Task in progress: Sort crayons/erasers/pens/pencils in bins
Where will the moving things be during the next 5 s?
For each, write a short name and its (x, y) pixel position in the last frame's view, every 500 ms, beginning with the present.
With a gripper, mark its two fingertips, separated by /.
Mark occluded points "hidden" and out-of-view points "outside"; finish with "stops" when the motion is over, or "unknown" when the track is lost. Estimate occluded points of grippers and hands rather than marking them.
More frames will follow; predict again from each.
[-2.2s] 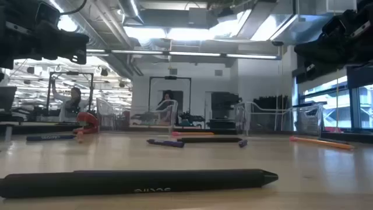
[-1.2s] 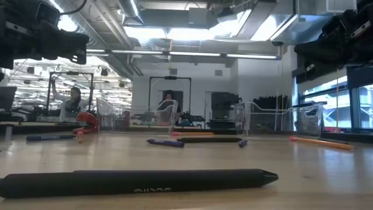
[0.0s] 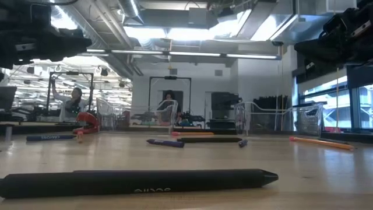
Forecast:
robot's left gripper: (89, 42)/(89, 42) (94, 30)/(94, 30) outside (109, 29)/(109, 29) (100, 36)/(100, 36) (97, 40)/(97, 40) (93, 57)/(93, 57) (90, 62)/(90, 62) (87, 60)/(87, 60) (88, 61)/(88, 61) (82, 62)/(90, 61)
robot's right gripper: (295, 47)/(294, 48) (293, 49)/(292, 50) (293, 49)/(293, 49) (293, 46)/(293, 46) (300, 8)/(299, 9) (285, 0)/(285, 2) outside (272, 16)/(272, 17) stops

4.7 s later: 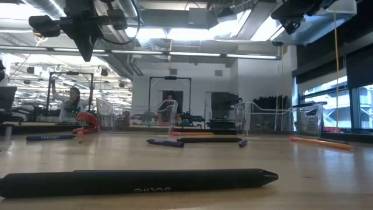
blue crayon: (51, 138) (51, 138) (51, 138) (51, 138) (51, 138) (51, 138) (51, 138) (51, 138) (50, 138) (45, 137) (38, 137)
robot's left gripper: (87, 61)/(87, 61) (74, 67)/(92, 66) (66, 99)/(89, 99) (73, 120)/(93, 117) (72, 125)/(92, 122) (64, 135)/(86, 134) (65, 135)/(86, 134) (64, 135)/(85, 134) (64, 136)/(81, 135) (69, 135)/(75, 135) (74, 135)/(75, 135)

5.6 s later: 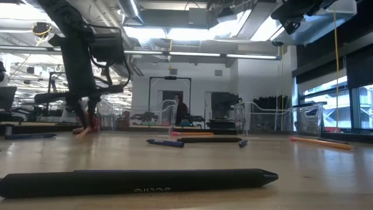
orange pencil with pink eraser: (84, 132) (102, 107) (120, 76) (132, 69) (136, 87) (136, 108) (133, 119) (132, 123) (133, 132) stops
robot's left gripper: (90, 128)/(91, 128) (119, 101)/(120, 101) (145, 57)/(145, 57) (151, 48)/(151, 48) (159, 76)/(159, 76) (159, 98)/(159, 98) (157, 112)/(157, 112) (157, 112)/(158, 112) (157, 111)/(158, 112) (165, 59)/(167, 58) (156, 22)/(157, 19)
robot's right gripper: (272, 16)/(272, 17) (272, 15)/(271, 16) (270, 11)/(269, 12) (263, 18)/(263, 19) (262, 22)/(262, 23) (262, 22)/(262, 23) (262, 22)/(262, 23) (262, 23)/(262, 24) (262, 23)/(262, 23) (261, 22)/(261, 22) (255, 30)/(255, 30)

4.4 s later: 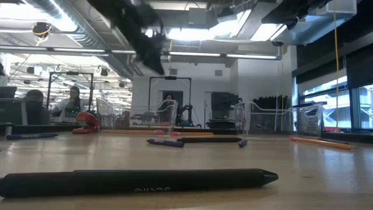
black pen: (210, 140) (210, 140) (210, 140) (210, 140) (210, 140) (210, 140) (209, 140) (211, 138) (214, 135) (217, 132) (214, 94)
robot's left gripper: (163, 74)/(164, 74) (158, 26)/(158, 23) (150, 8)/(150, 5) outside outside stops
robot's right gripper: (262, 22)/(262, 22) (256, 31)/(256, 31) (258, 34)/(258, 34) (228, 36)/(225, 41) (197, 65)/(193, 70) (188, 115)/(185, 115) (189, 141)/(185, 139) (188, 143)/(186, 142) (187, 143)/(186, 142) (191, 131)/(191, 132) (193, 91)/(192, 92)

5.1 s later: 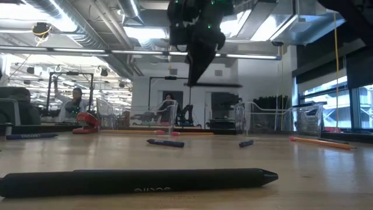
black pen: (213, 85) (229, 69) (248, 75) (269, 88) (275, 106) (271, 113) (272, 116) (274, 133) stops
robot's left gripper: outside outside outside (139, 7)/(139, 4) (142, 6)/(143, 3) (142, 5)/(144, 2) (142, 5)/(144, 2) (142, 5)/(144, 2) (142, 5)/(143, 2) (139, 8)/(140, 5) (118, 25)/(119, 21)
robot's right gripper: (192, 82)/(191, 83) (211, 71)/(211, 72) (232, 80)/(232, 80) (253, 96)/(254, 96) (257, 112)/(257, 111) (251, 117)/(251, 117) (249, 117)/(249, 117) (252, 115)/(253, 115) (255, 62)/(258, 64) (260, 39)/(263, 44) (255, 46)/(250, 52)

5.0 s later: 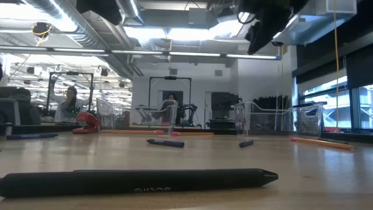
dark purple crayon: (246, 143) (246, 143) (246, 143) (246, 143) (243, 143) (238, 139) (233, 125) (233, 91) (245, 57) (271, 18) hidden
robot's right gripper: (255, 46)/(250, 52) (241, 83)/(232, 84) (253, 125)/(241, 125) (252, 145)/(240, 144) (245, 148)/(242, 147) (245, 147)/(243, 147) (234, 125)/(232, 125) (233, 84)/(231, 85) (248, 61)/(247, 63) (286, 14)/(285, 16) outside

